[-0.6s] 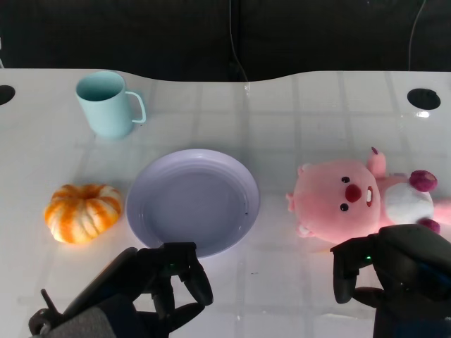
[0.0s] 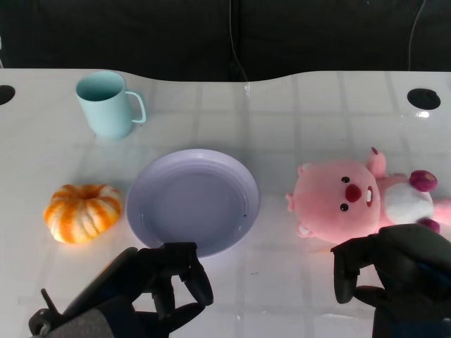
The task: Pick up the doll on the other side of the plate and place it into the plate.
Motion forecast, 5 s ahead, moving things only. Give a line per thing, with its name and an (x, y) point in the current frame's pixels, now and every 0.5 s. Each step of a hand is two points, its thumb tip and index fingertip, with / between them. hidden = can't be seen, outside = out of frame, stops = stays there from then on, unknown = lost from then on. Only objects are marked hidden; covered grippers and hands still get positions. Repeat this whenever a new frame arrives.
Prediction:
pink plush doll: (369, 202) (369, 202) (369, 202) (369, 202) (369, 202) (369, 202) (370, 200) (370, 196) (367, 196) (361, 191) (356, 160)
hand on the left: (202, 306)/(209, 302) (202, 307)/(208, 304) (201, 309)/(207, 305) (200, 313)/(207, 310) (200, 319)/(207, 316) (200, 326)/(207, 324) (201, 333)/(210, 332) (203, 336)/(214, 336) (207, 335)/(217, 335) (206, 327)/(216, 325) (204, 322)/(213, 318)
hand on the right: (354, 292)/(343, 300) (353, 279)/(333, 271) (352, 266)/(324, 242) (362, 253)/(331, 208) (378, 238)/(351, 170) (386, 229)/(363, 153) (381, 224)/(367, 162) (379, 217)/(370, 163) (376, 218)/(367, 168) (370, 212)/(361, 166) (368, 181)/(364, 129)

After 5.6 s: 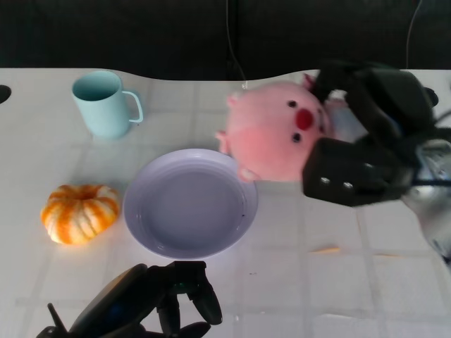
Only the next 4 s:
pink plush doll: (310, 132) (231, 146) (200, 184) (197, 215) (197, 208) (196, 202) (195, 196) stops
hand on the left: (208, 325)/(216, 321) (215, 328)/(224, 325) (222, 332)/(231, 331) (223, 330)/(233, 330) (223, 326)/(232, 325) (222, 321)/(231, 320) (221, 317)/(230, 315) (216, 315)/(225, 314) (211, 314)/(220, 312)
hand on the right: (323, 149)/(314, 94) (247, 162)/(237, 111) (214, 192)/(202, 148) (214, 199)/(187, 159) (256, 211)/(231, 185) (298, 224)/(274, 211) (340, 237)/(318, 237) (348, 257)/(330, 260) (357, 277)/(343, 283)

